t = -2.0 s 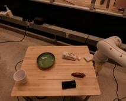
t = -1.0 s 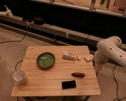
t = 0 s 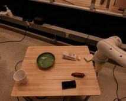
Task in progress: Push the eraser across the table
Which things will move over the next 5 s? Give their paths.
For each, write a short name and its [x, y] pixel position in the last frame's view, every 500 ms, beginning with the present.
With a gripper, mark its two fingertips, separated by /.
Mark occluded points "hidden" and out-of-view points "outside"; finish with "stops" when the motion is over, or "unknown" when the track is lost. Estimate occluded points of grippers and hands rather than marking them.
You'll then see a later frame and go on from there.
black rectangular eraser: [69, 85] [69, 85] [69, 85] [69, 85] [69, 85] [69, 85] [69, 85] [69, 85] [68, 85] [67, 86] [66, 86]
robot's right gripper: [96, 73]/[93, 61] [96, 73]/[93, 61] [91, 76]/[88, 65] [86, 81]/[85, 78] [85, 83]/[85, 81] [83, 85]/[83, 83] [82, 84]/[81, 83] [79, 83]/[78, 82] [75, 83]/[74, 82] [74, 85]/[73, 84] [74, 87]/[74, 86]

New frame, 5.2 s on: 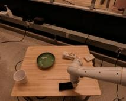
black rectangular eraser: [66, 86] [63, 86] [61, 86] [60, 87] [58, 87] [57, 88] [55, 89] [53, 89] [52, 89] [50, 90] [48, 90]
robot's right gripper: [74, 87]/[74, 85] [71, 85]/[71, 84] [69, 85]/[69, 84] [68, 86]/[67, 85] [66, 86]/[66, 85] [65, 88]/[65, 86] [63, 88]/[63, 87] [62, 89]/[61, 87] [60, 88]/[60, 87] [58, 88]/[58, 87] [56, 89]/[56, 88]

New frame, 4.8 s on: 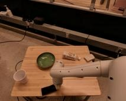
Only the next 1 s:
black rectangular eraser: [49, 90] [47, 91] [45, 92]
robot's right gripper: [57, 89]/[57, 88] [55, 90]/[55, 89] [53, 90]/[53, 89]

